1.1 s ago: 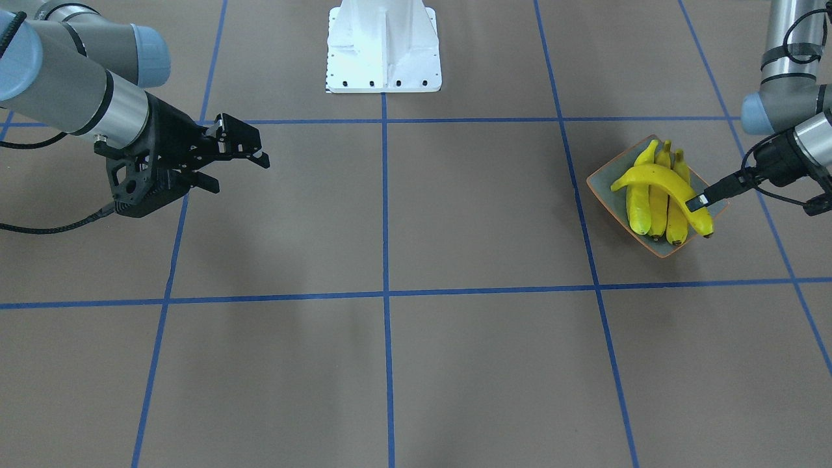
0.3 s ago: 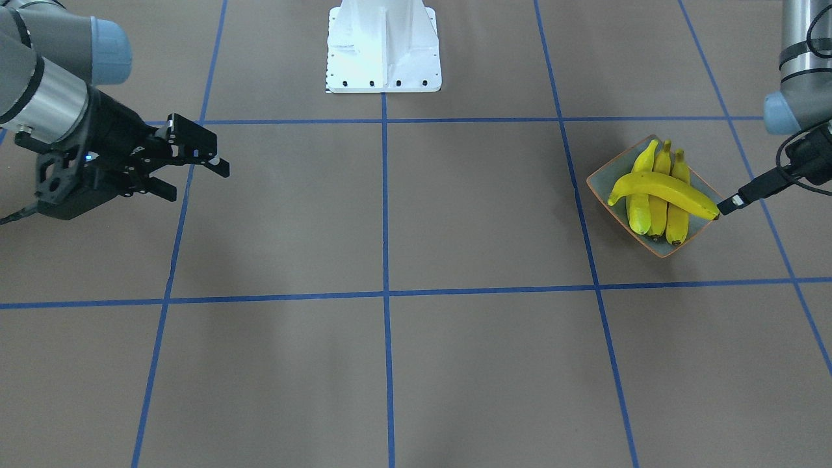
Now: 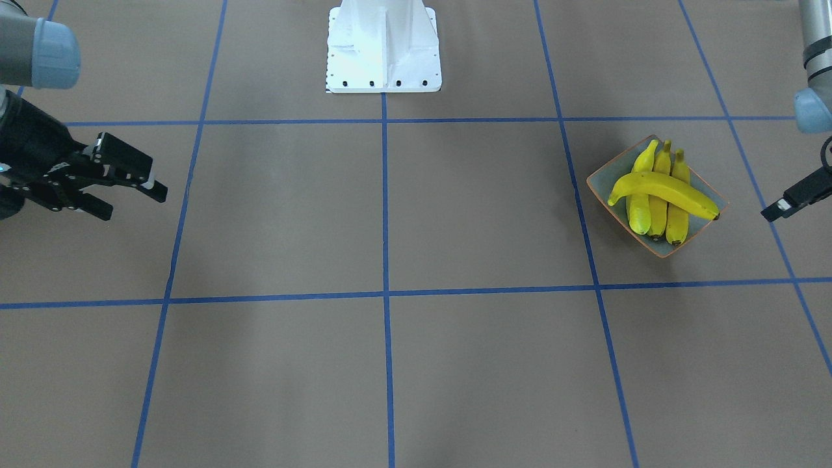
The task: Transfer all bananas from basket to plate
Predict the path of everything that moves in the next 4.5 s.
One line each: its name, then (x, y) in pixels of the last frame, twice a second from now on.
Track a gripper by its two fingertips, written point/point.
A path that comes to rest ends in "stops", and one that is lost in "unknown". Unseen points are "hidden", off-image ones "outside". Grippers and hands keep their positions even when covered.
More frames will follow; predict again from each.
robot's left gripper: (779, 215)/(763, 218) outside/(819, 252) outside outside outside/(822, 212) outside/(824, 204) stops
robot's right gripper: (163, 198)/(113, 214) (69, 238)/(16, 242) (5, 254)/outside outside outside stops

